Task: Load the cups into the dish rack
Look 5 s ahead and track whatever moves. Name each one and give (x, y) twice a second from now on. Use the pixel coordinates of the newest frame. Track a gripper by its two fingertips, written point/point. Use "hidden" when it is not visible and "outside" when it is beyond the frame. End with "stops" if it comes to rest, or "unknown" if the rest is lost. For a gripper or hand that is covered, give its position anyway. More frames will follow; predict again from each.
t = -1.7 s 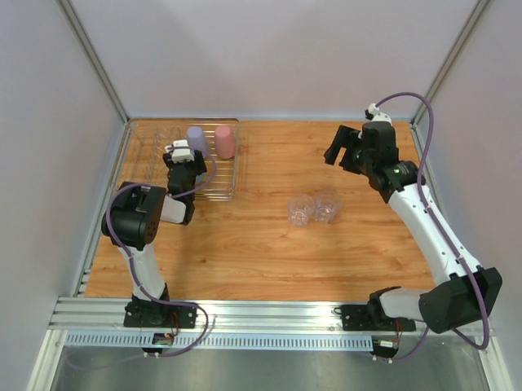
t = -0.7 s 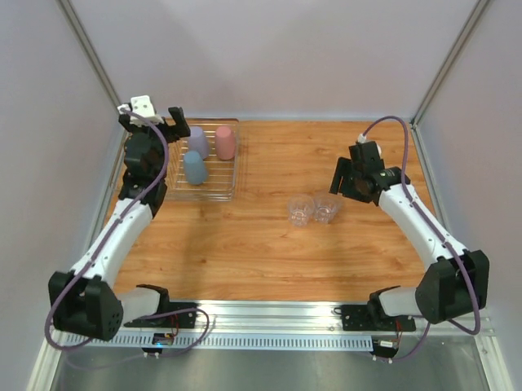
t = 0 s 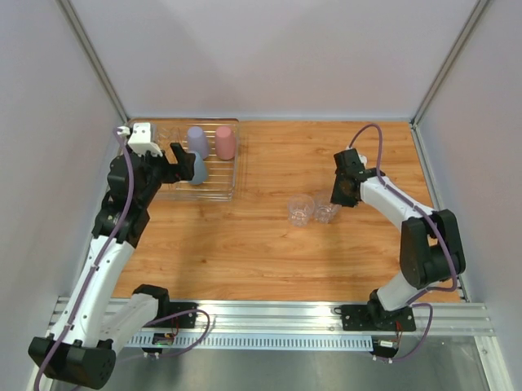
clear plastic cup: (327, 206) (315, 150) (292, 110) (275, 104) (270, 105) (265, 107) (267, 107) (256, 118) (231, 143) hidden (219, 164)
robot's left gripper: (165, 155)/(194, 154) (183, 152)/(208, 151) (229, 126)/(227, 104) (246, 103)/(233, 75) (265, 112)/(257, 83) (264, 107)/(256, 83) (264, 106)/(258, 84) (251, 105)/(250, 85) (204, 147)/(222, 139) (201, 142)/(221, 140) (206, 146)/(226, 145)
robot's right gripper: (336, 203)/(341, 204) (339, 166)/(339, 166) (302, 105)/(303, 105) (286, 101)/(287, 101) (276, 105)/(277, 105) (277, 103)/(277, 103) (277, 105)/(283, 105) (310, 114)/(328, 118) (338, 141)/(364, 151) (334, 161)/(363, 171) (329, 166)/(357, 175)

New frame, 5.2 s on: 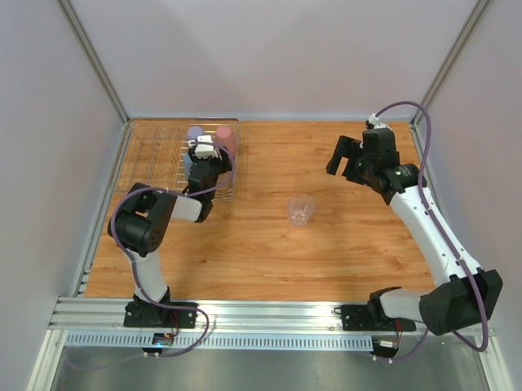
clear plastic cup: (301, 209) (301, 209) (300, 205) (300, 201) (292, 177) (277, 126) (260, 116) (255, 115) (242, 116) (209, 152) hidden
robot's left gripper: (208, 149)/(227, 149) (209, 148)/(227, 147) (205, 146)/(230, 145) (188, 120)/(217, 118) (192, 146)/(218, 141) (228, 142)/(228, 119) (250, 121)/(241, 94) (256, 114)/(249, 91) (238, 109)/(234, 88) (186, 141)/(204, 134) (186, 155)/(208, 155)
robot's right gripper: (328, 167)/(356, 176) (318, 174)/(344, 180) (303, 185)/(328, 190) (304, 202)/(316, 203) (304, 190)/(305, 191) (285, 121)/(286, 121) (266, 111)/(267, 111) (262, 108)/(263, 108) (267, 115)/(288, 115) (326, 136)/(355, 142) (328, 147)/(357, 153)

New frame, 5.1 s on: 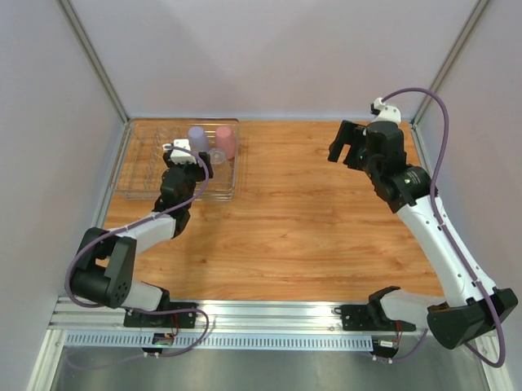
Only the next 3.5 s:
robot's left gripper: (187, 155)/(209, 154) (185, 159)/(207, 158) (187, 164)/(208, 163) (185, 164)/(209, 163) (176, 151)/(203, 149) (138, 115)/(174, 113) (148, 199)/(179, 200) (151, 212)/(181, 213)
robot's right gripper: (331, 147)/(361, 153) (333, 148)/(362, 154) (334, 149)/(364, 155) (336, 149)/(366, 155) (333, 149)/(364, 155) (330, 123)/(362, 130) (337, 156)/(367, 160) (337, 174)/(365, 180)

